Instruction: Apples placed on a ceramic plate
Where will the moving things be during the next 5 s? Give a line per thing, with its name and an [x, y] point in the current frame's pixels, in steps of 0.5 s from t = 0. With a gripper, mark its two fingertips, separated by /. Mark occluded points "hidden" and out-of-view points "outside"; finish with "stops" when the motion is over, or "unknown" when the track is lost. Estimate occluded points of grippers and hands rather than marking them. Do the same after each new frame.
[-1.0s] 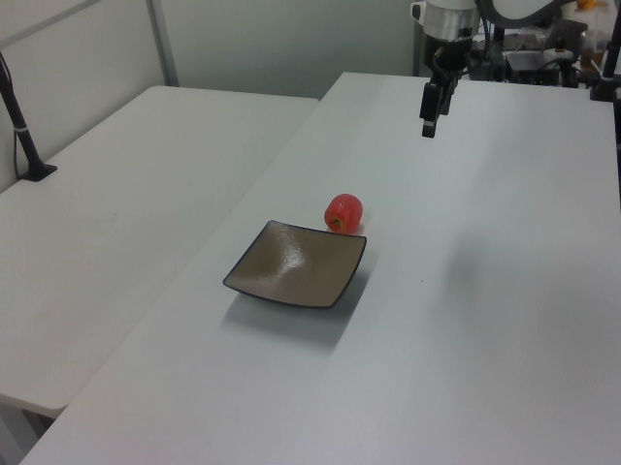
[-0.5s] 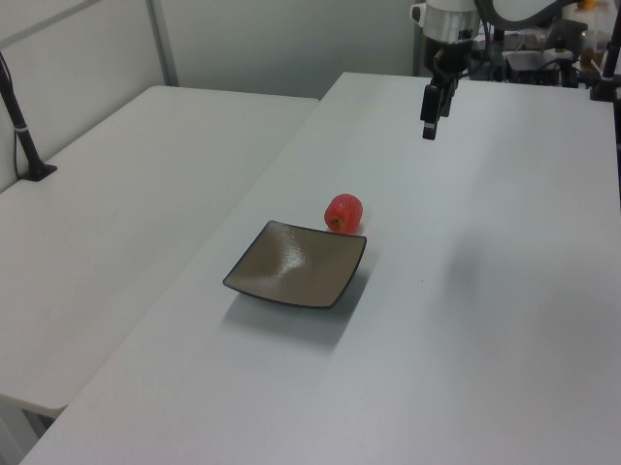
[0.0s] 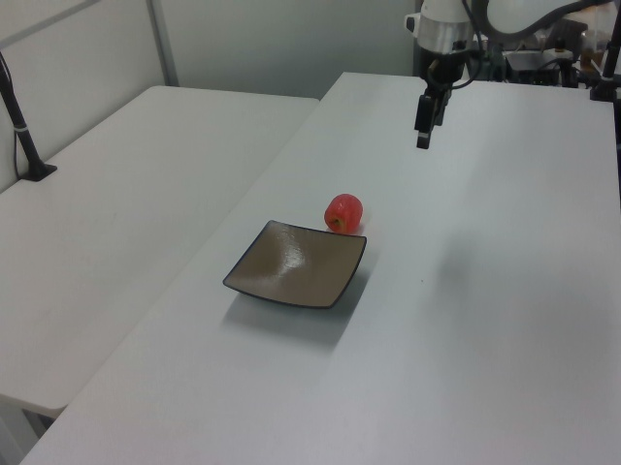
red apple: [343, 214] [343, 214] [343, 214] [343, 214] [343, 214] [332, 202] [311, 214] [300, 260] [296, 256] stops
gripper: [436, 126]/[423, 147] [389, 144]/[374, 164] [362, 174]/[346, 195] [356, 185]/[340, 208] [351, 200]/[338, 222] [339, 191]/[326, 208] [318, 202]/[306, 219] [319, 221]/[306, 244] [347, 189]/[331, 218] [411, 143]/[405, 174] [446, 94]/[436, 111]

